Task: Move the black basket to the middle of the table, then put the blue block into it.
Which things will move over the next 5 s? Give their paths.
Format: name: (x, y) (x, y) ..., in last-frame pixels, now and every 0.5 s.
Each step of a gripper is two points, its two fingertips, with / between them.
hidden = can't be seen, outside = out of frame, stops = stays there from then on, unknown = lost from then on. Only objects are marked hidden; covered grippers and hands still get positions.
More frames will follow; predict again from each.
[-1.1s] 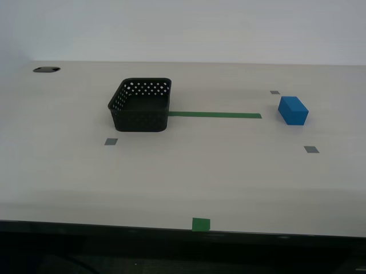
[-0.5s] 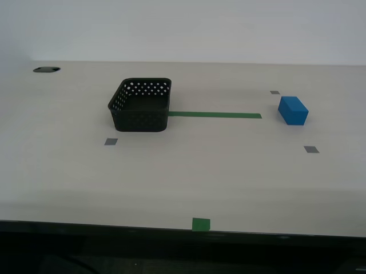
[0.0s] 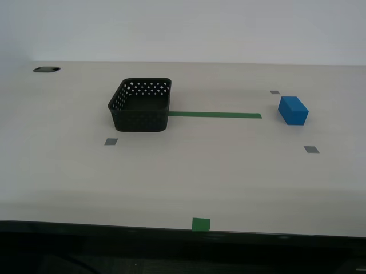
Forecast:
black perforated basket: (141, 106) (141, 106) (141, 106) (141, 106) (141, 106) (141, 106) (141, 106) (144, 106) (160, 106) (176, 107) (194, 109)
left gripper: outside outside outside (60, 11)/(63, 10) (97, 57)/(100, 56) (108, 71)/(112, 70) (110, 85)/(119, 84) (113, 98)/(129, 96) (132, 97)/(143, 96) (151, 96)/(157, 95) (169, 98)/(173, 97)
right gripper: outside outside outside outside (355, 14)/(357, 15) (350, 25)/(353, 27) stops

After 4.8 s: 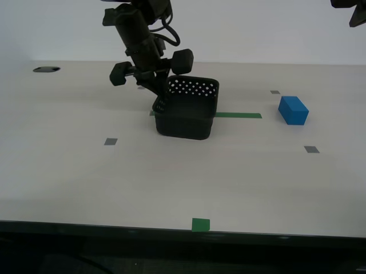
black perforated basket: (186, 107) (206, 112) (210, 113) stops
blue block: (293, 111) (293, 111) (293, 111) (293, 111) (293, 111) (293, 111) (293, 110) (298, 113) (299, 112) (296, 104) (270, 94)
left gripper: (162, 96)/(166, 95) (181, 102)/(184, 101) (182, 96)/(196, 92) (154, 19)/(160, 18) (111, 16)/(115, 15) (85, 16)/(88, 14) (85, 17)/(89, 16) (85, 17)/(89, 16) (85, 16)/(89, 15) (85, 15)/(88, 14) (74, 14)/(77, 12)
right gripper: (349, 25)/(352, 27) (349, 29)/(352, 30) (350, 29)/(353, 30) (339, 44)/(342, 46) (315, 70)/(324, 72) (293, 90)/(309, 91) (283, 99)/(298, 100) (287, 103)/(304, 103) (290, 104)/(307, 103) (287, 99)/(305, 97) (262, 89)/(279, 87)

